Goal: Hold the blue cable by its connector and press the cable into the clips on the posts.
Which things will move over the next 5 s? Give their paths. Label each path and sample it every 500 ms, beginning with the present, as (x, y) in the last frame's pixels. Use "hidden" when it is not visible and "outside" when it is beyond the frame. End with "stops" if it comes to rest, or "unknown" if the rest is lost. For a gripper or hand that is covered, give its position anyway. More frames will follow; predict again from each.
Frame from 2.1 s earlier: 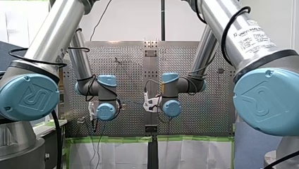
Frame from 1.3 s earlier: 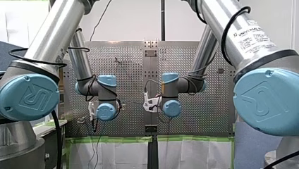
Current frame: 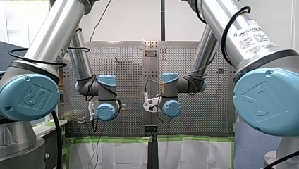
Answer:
blue cable: (104, 134) (104, 134) (104, 134) (103, 136) (102, 139) (101, 140) (101, 137) (100, 133) (99, 127) (97, 121) (97, 116)
robot's left gripper: (118, 103) (118, 103) (118, 103) (118, 103) (114, 113) (112, 118) (110, 114) (113, 100) (114, 85) (111, 70) (109, 59)
robot's right gripper: (159, 100) (159, 100) (159, 100) (159, 100) (161, 111) (163, 120) (164, 109) (157, 89) (154, 78) (152, 79) (147, 72)

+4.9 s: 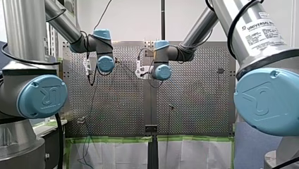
blue cable: (97, 117) (98, 115) (99, 115) (99, 114) (99, 115) (100, 115) (99, 116) (99, 115) (98, 113) stops
robot's right gripper: (149, 73) (144, 64) (145, 61) (144, 59) (143, 59) (144, 61) (145, 62) (146, 62) (147, 58) (154, 61) (157, 63)

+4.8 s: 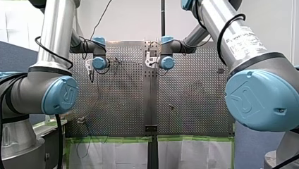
blue cable: (100, 111) (100, 111) (101, 113) (102, 115) (102, 116) stops
robot's left gripper: (108, 62) (106, 63) (107, 64) (107, 68) (108, 67) (111, 57) (113, 55) (113, 56) (116, 56) (121, 60) (126, 56)

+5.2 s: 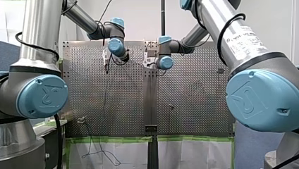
blue cable: (105, 116) (104, 116) (105, 116) (105, 116) (105, 116) (105, 116) (105, 116) (105, 116) (104, 111) (105, 106) (106, 103)
robot's left gripper: (127, 57) (130, 59) (129, 57) (128, 57) (128, 57) (128, 58) (128, 58) (130, 59) (133, 75) (138, 83) (143, 90)
robot's right gripper: (154, 64) (154, 64) (154, 64) (154, 64) (154, 64) (154, 65) (154, 65) (155, 66) (159, 76) (166, 86) (172, 87)

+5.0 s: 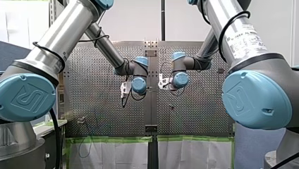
blue cable: (106, 103) (107, 101) (113, 98) (116, 99) (118, 98) stops
robot's left gripper: (143, 90) (149, 94) (152, 104) (157, 112) (161, 106) (165, 107) (165, 112) (165, 111) (167, 113) (168, 112) (170, 113)
robot's right gripper: (172, 87) (178, 92) (186, 107) (190, 114) (197, 111) (192, 108) (193, 107) (194, 111) (194, 108) (196, 108) (196, 111)

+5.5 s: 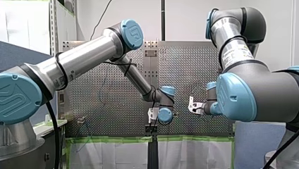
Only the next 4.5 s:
robot's left gripper: (170, 113) (171, 107) (171, 104) (172, 105) (170, 110) (166, 111) (169, 111) (169, 108) (167, 107) (166, 104)
robot's right gripper: (195, 110) (195, 103) (192, 104) (192, 106) (192, 106) (192, 106) (192, 106) stops

